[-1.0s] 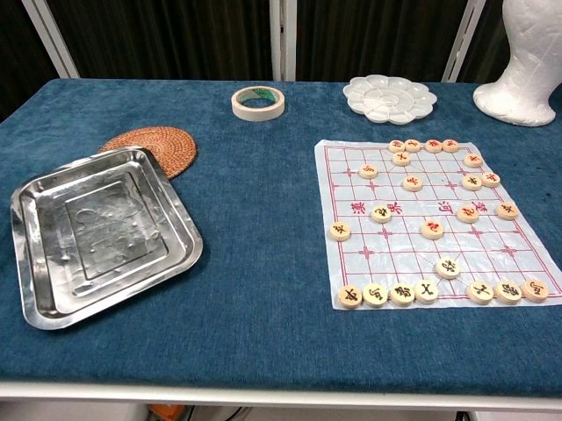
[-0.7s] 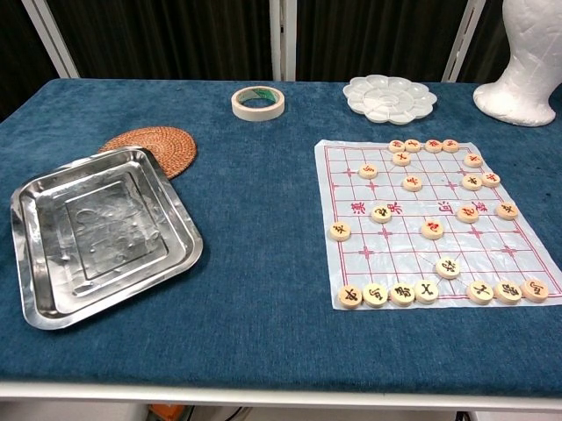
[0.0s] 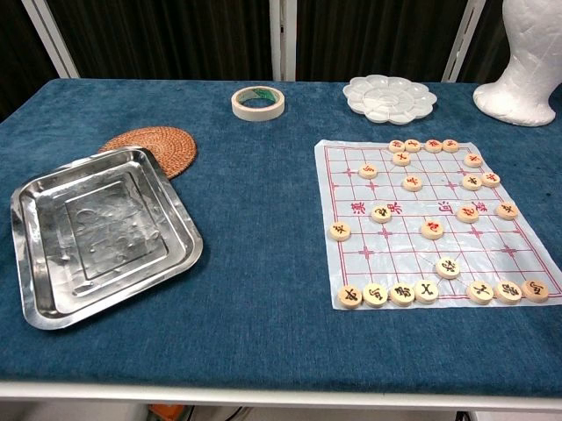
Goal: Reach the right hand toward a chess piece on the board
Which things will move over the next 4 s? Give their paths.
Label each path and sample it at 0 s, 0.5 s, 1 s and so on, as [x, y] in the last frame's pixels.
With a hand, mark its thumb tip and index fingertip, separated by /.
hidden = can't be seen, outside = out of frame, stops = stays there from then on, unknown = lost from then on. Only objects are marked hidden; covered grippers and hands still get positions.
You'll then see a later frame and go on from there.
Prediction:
round wooden chess piece: [535, 290] [535, 290] [535, 290] [530, 285] [533, 283] [532, 260] [510, 233] [490, 240] [483, 244]
right robot hand: outside [552, 304]/[505, 236] [544, 306]/[508, 254] [537, 301]/[515, 268] [540, 299]/[522, 270] [539, 274]/[523, 248] [515, 247]/[500, 222] [498, 253]/[481, 229] [497, 257]/[477, 231]

